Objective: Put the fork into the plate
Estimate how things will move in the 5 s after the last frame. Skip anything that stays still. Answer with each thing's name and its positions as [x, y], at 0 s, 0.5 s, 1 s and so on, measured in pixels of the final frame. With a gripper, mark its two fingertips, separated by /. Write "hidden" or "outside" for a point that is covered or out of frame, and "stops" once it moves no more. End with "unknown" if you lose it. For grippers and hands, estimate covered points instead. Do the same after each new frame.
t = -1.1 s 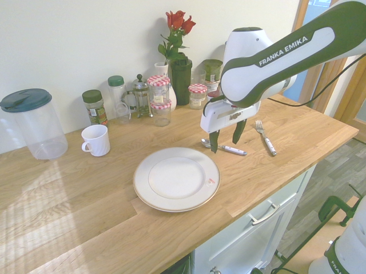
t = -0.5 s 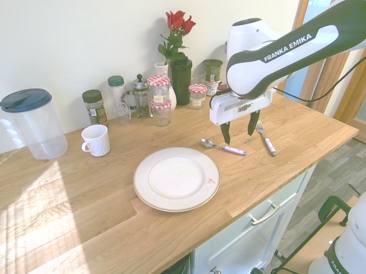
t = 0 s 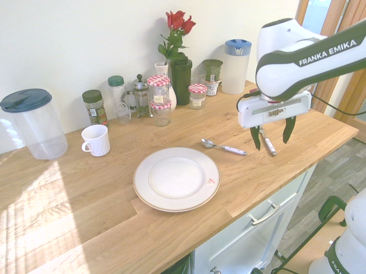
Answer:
fork with white handle: [266, 138] [266, 138] [266, 138] [266, 138] [266, 138] [268, 137] [270, 134] [252, 127] [209, 116] [198, 132] [192, 152]
robot gripper: [259, 150]/[285, 143] [264, 146]/[290, 145] [264, 145]/[289, 146] [263, 145]/[287, 148] [265, 147]/[281, 149] [268, 147]/[278, 148] [270, 144]/[278, 145] [251, 137]/[258, 137] [209, 125]/[216, 125] [200, 141]/[206, 141] [195, 162]/[202, 160]

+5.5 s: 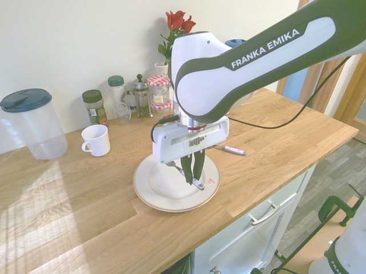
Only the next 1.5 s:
fork with white handle: [185, 174] [188, 180] [190, 183] [191, 184]
robot gripper: [190, 184]/[197, 181] [195, 191]/[201, 187] [196, 193]/[202, 189] [197, 194]/[203, 191]

